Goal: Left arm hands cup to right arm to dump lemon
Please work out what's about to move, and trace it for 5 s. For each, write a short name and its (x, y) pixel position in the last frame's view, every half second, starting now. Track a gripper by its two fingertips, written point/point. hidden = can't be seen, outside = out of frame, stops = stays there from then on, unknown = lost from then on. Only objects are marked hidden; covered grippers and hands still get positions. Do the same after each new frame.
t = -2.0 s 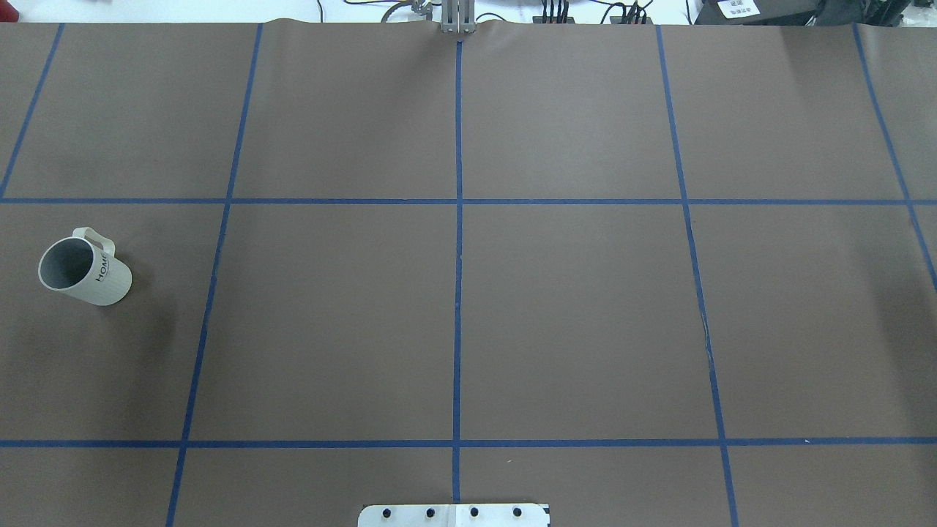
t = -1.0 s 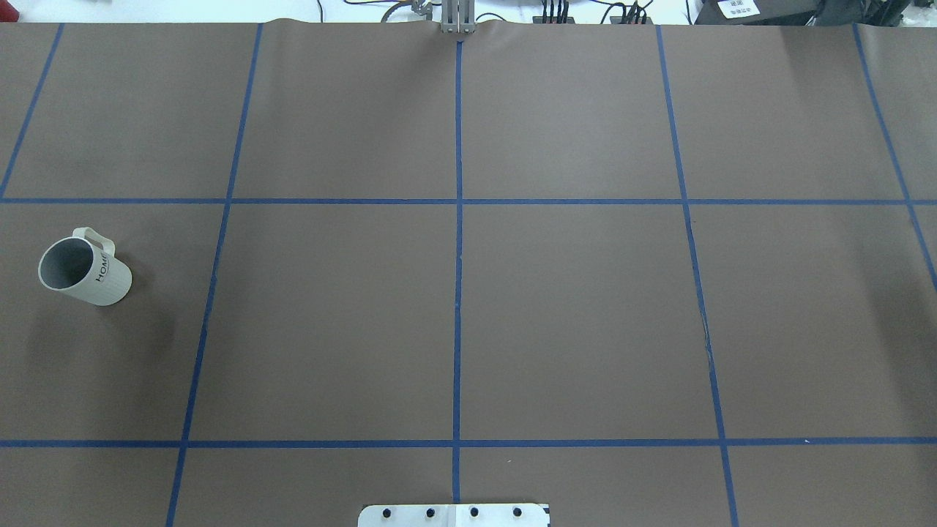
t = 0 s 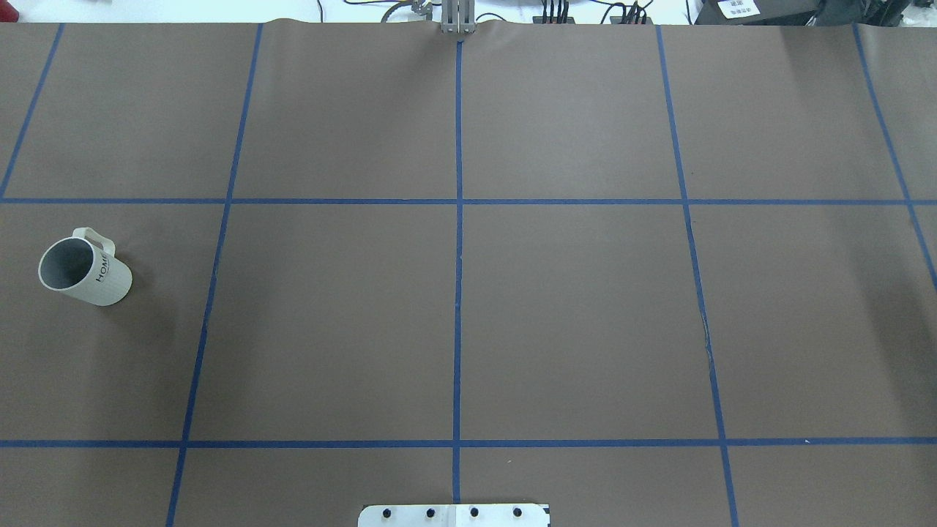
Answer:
white mug: (86, 269) (86, 269) (86, 269) (86, 269) (85, 266) (106, 244) (148, 186) (210, 129) (292, 109) (374, 126) (430, 146)
robot's left gripper: outside outside/(31, 240) outside/(56, 260) (14, 262)/(56, 262) (33, 260)/(50, 260) (63, 249)/(65, 249) (102, 178)/(104, 178) (159, 122)/(161, 121) (260, 112)/(262, 111) (342, 132)/(344, 131) (407, 158)/(410, 156)
robot's right gripper: outside outside outside outside outside outside (892, 97)/outside (735, 110)/(784, 102) (567, 147)/(615, 129) (471, 187)/(525, 162) (456, 207)/(511, 179)

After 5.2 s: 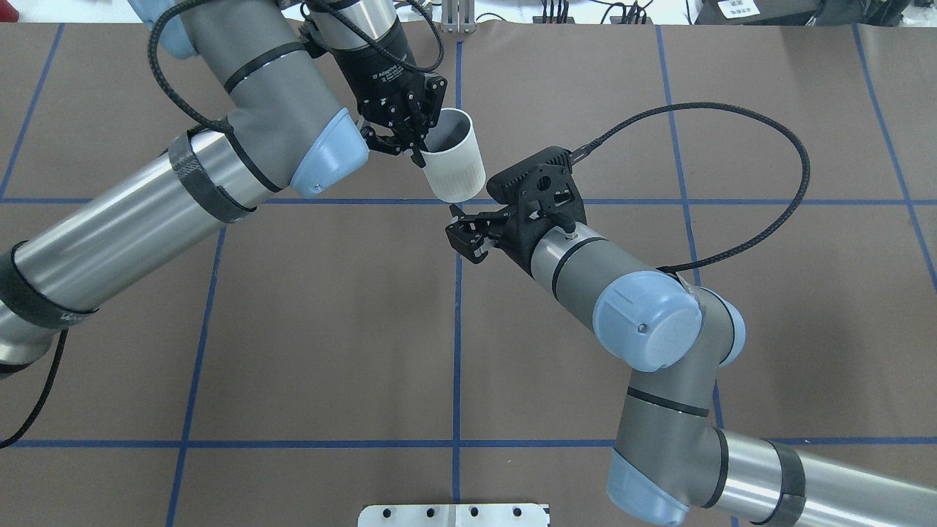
white mug: (452, 154) (464, 162) (473, 173) (477, 178) (480, 182) (483, 185) (481, 186) (477, 185) (514, 155) (613, 122) (753, 170)
robot's left gripper: (419, 162)/(421, 160) (432, 169)/(434, 167) (441, 182)/(443, 181) (447, 190)/(449, 189) (452, 194)/(454, 193) (456, 200)/(458, 199) (456, 201)/(459, 198) (428, 204)/(481, 168) (398, 154)/(456, 113) (362, 114)/(418, 73) (351, 116)/(408, 77)
robot's right gripper: (454, 210)/(510, 181) (454, 214)/(509, 185) (454, 214)/(509, 185) (454, 214)/(510, 185) (454, 214)/(510, 185) (454, 214)/(510, 185) (452, 212)/(504, 185) (451, 212)/(501, 186) (473, 176)/(525, 152) (593, 132)/(648, 115) (777, 162)/(826, 159)

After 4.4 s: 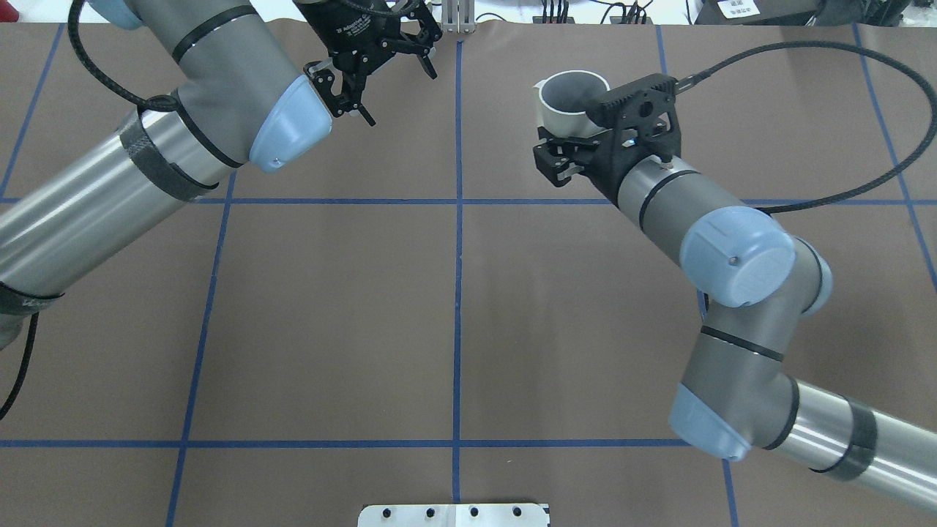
white mug: (572, 108) (712, 156) (853, 203) (927, 228) hidden hidden hidden hidden hidden hidden hidden
robot's left gripper: (371, 119)/(428, 77) (353, 113)/(410, 74) (344, 124)/(401, 85) (347, 123)/(406, 84) (351, 121)/(410, 82) (355, 119)/(414, 79) (359, 113)/(418, 73) (365, 103)/(426, 62) (374, 98)/(436, 56) (379, 91)/(441, 48) (381, 81)/(444, 39)
robot's right gripper: (547, 134)/(601, 114) (725, 148)/(778, 143) (867, 200)/(911, 197) outside outside outside outside outside outside outside outside

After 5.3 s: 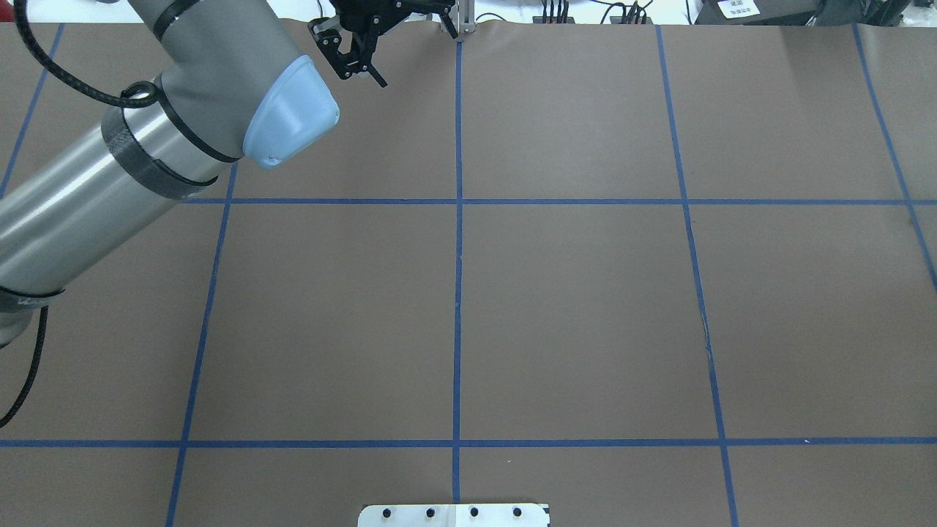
robot's left gripper: (384, 78)/(449, 36) (388, 73)/(453, 30) (388, 73)/(454, 30) (389, 73)/(454, 30) (390, 76)/(455, 33) (390, 79)/(456, 36) (392, 84)/(458, 42) (395, 89)/(460, 48) (402, 100)/(467, 59) (406, 108)/(471, 69) (405, 113)/(470, 74)

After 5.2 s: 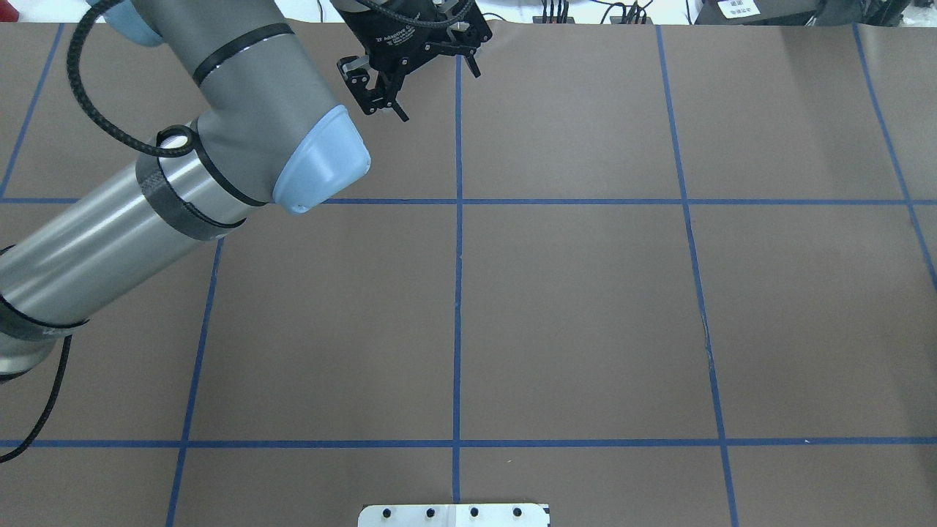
white mug: hidden hidden (913, 33) (797, 52) (682, 71) (612, 88) (587, 104) (561, 120) stops
robot's left gripper: (405, 113)/(471, 74) (404, 115)/(470, 76) (404, 117)/(470, 78) (401, 121)/(467, 84) (400, 122)/(465, 87) (406, 118)/(472, 82) (424, 122)/(492, 84) (438, 121)/(503, 83) (449, 122)/(512, 85) (477, 134)/(539, 99) (502, 139)/(556, 110)
robot's right gripper: outside outside (889, 43)/outside (771, 63)/(830, 33) (644, 90)/(701, 59) (569, 123)/(625, 94) (541, 139)/(598, 111) (535, 143)/(592, 115) stops

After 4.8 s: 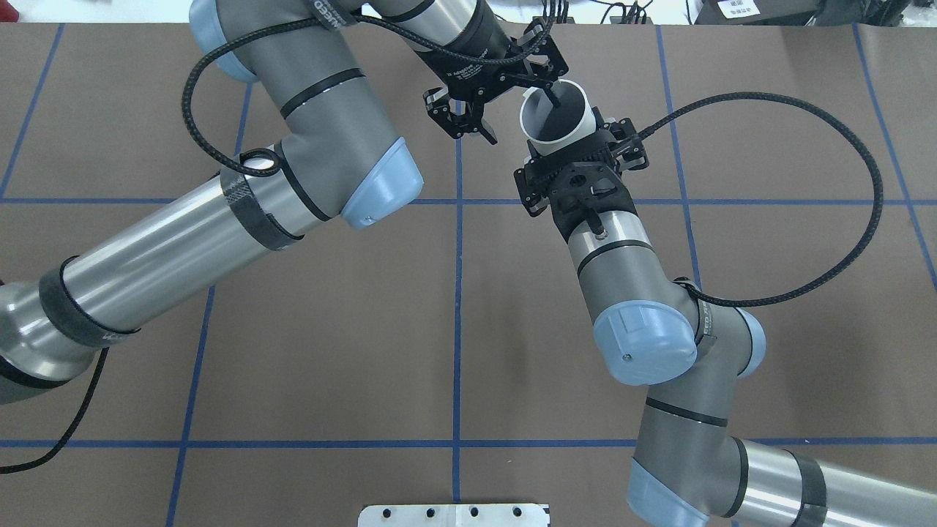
white mug: (561, 120) (561, 120) (561, 120) (561, 120) (561, 120) (563, 120) (554, 102) (518, 56) (442, 13) (333, 2) (246, 23)
robot's left gripper: (493, 137)/(552, 105) (510, 139)/(551, 117) (515, 138)/(547, 120) (518, 137)/(543, 124) (521, 137)/(539, 127) (528, 134)/(531, 132) (520, 119)/(523, 117) (481, 58)/(484, 56) (414, 3)/(417, 0) outside (186, 16)/(189, 16)
robot's right gripper: (534, 142)/(591, 114) (534, 143)/(591, 114) (534, 143)/(591, 115) (535, 142)/(591, 114) (535, 142)/(591, 114) (532, 145)/(596, 114) (532, 145)/(596, 114) (532, 145)/(596, 114) (533, 136)/(597, 105) (579, 75)/(641, 50) (652, 76)/(709, 64)

